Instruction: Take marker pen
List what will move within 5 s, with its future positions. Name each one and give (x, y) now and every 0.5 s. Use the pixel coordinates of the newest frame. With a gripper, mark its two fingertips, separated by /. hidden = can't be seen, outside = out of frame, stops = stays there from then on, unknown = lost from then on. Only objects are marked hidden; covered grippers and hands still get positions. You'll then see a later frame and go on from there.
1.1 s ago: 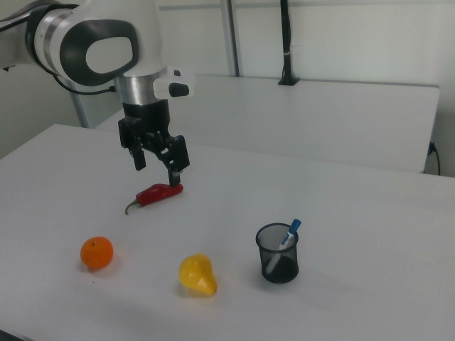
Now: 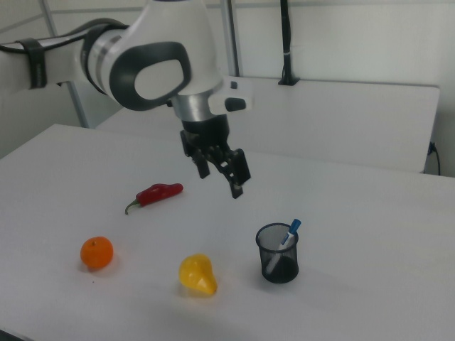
blue and white marker pen: (283, 246) (283, 246) (283, 246) (283, 246) (282, 247) (282, 247) (282, 243) (280, 236) (266, 211) (252, 187) (233, 171)
black robot gripper: (205, 176)/(237, 197) (240, 188)/(268, 209) (275, 199)/(300, 222) (291, 209)/(311, 229) (293, 219)/(306, 232) (294, 227)/(301, 235) (294, 223)/(301, 230) (292, 215)/(299, 221) (278, 189)/(285, 196) (264, 164)/(271, 170) (245, 147)/(251, 153)

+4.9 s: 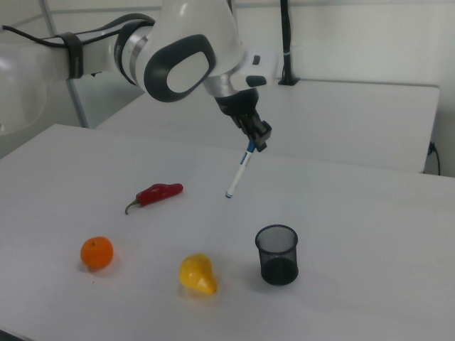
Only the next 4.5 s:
blue and white marker pen: (241, 168) (203, 180) (166, 193) (157, 214) (148, 236) (147, 250) (149, 261) stops
black robot gripper: (253, 143)/(259, 150) (216, 158)/(222, 164) (180, 172)/(187, 178) (170, 194)/(177, 199) (160, 216)/(167, 220) (154, 228)/(165, 230) (149, 233)/(167, 235) (152, 206)/(177, 212) (151, 181)/(179, 192) (146, 161)/(176, 175)

